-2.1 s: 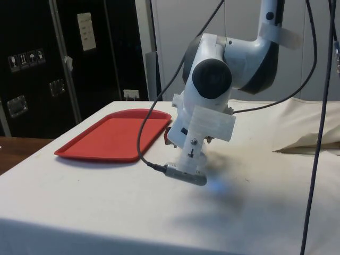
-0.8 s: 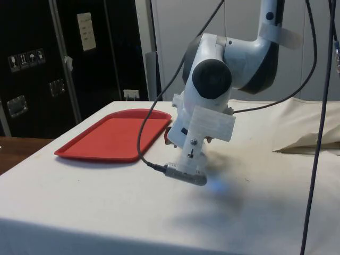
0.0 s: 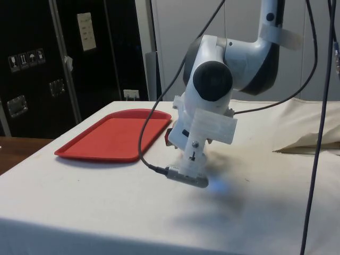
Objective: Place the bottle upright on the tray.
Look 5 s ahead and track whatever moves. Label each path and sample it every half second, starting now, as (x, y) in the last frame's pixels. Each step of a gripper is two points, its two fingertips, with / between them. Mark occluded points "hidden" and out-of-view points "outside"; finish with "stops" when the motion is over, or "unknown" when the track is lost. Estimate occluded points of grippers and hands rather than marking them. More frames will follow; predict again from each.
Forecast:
clear plastic bottle with white cap: (190, 141) (190, 141) (190, 141) (190, 141) (190, 139) (189, 137) (188, 136) (187, 134) stops
black two-finger gripper: (174, 147)/(206, 147) (174, 148)/(206, 148) (174, 148)/(206, 148) (180, 149)/(202, 148) (182, 147)/(200, 146) (181, 145)/(199, 144) (180, 143)/(198, 142) (179, 140)/(197, 139) (177, 137)/(196, 137) stops

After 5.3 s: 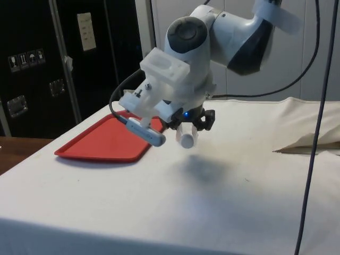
clear plastic bottle with white cap: (186, 133) (183, 123) (179, 112) (175, 100) (171, 89) (165, 74) (161, 63) (156, 54) (154, 50) stops
black two-finger gripper: (177, 136)/(197, 137) (173, 125)/(193, 126) (168, 113)/(188, 114) (163, 100)/(184, 102) (158, 88)/(178, 90) (152, 73)/(174, 76) (147, 61)/(169, 65) (142, 53)/(164, 57) (139, 51)/(160, 55) (139, 52)/(159, 56) (138, 54)/(157, 58)

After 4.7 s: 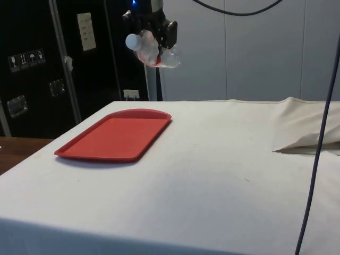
clear plastic bottle with white cap: (154, 51) (152, 54) (151, 56) (150, 57) (148, 58) (142, 56) (136, 56) stops
black two-finger gripper: (139, 53)/(159, 56) (138, 55)/(155, 59) (137, 56)/(153, 60) (137, 57)/(151, 61) (137, 57)/(150, 62) (132, 56)/(143, 60) (128, 55)/(137, 59) (128, 55)/(136, 59) (129, 55)/(135, 59) stops

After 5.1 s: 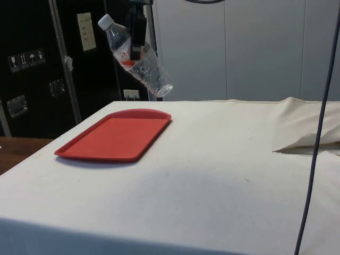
clear plastic bottle with white cap: (137, 58) (138, 59) (138, 60) (138, 60) (134, 60) (126, 63) (119, 66) (115, 73) (114, 78) (113, 81) (112, 83)
black two-finger gripper: (132, 55)/(135, 60) (133, 56)/(134, 61) (134, 57)/(134, 62) (134, 56)/(133, 61) (131, 57)/(128, 61) (124, 59)/(120, 63) (117, 62)/(112, 67) (113, 69)/(108, 74) (112, 73)/(107, 78) (112, 76)/(106, 81) (111, 79)/(106, 84)

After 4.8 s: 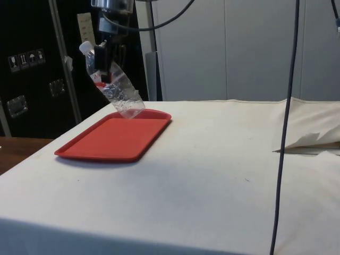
clear plastic bottle with white cap: (113, 82) (111, 85) (110, 86) (110, 87) (109, 86) (107, 85) (105, 83) (104, 80) (104, 79) (104, 79) (106, 83)
black two-finger gripper: (112, 78)/(106, 83) (110, 81)/(104, 86) (109, 82)/(104, 87) (109, 84)/(103, 88) (108, 84)/(102, 88) (106, 82)/(100, 86) (104, 80)/(98, 84) (103, 77)/(96, 81) (102, 76)/(96, 80) (102, 76)/(96, 79) (103, 79)/(97, 82)

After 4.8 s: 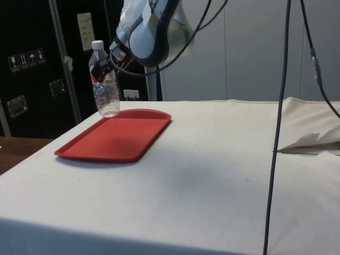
clear plastic bottle with white cap: (104, 80) (108, 87) (109, 90) (109, 96) (110, 99) (110, 100) stops
black two-finger gripper: (102, 76)/(96, 79) (105, 83)/(99, 86) (107, 85)/(100, 89) (107, 91)/(100, 95) (107, 94)/(101, 98) (107, 96)/(101, 100) (108, 98)/(101, 102) (108, 99)/(102, 103) stops

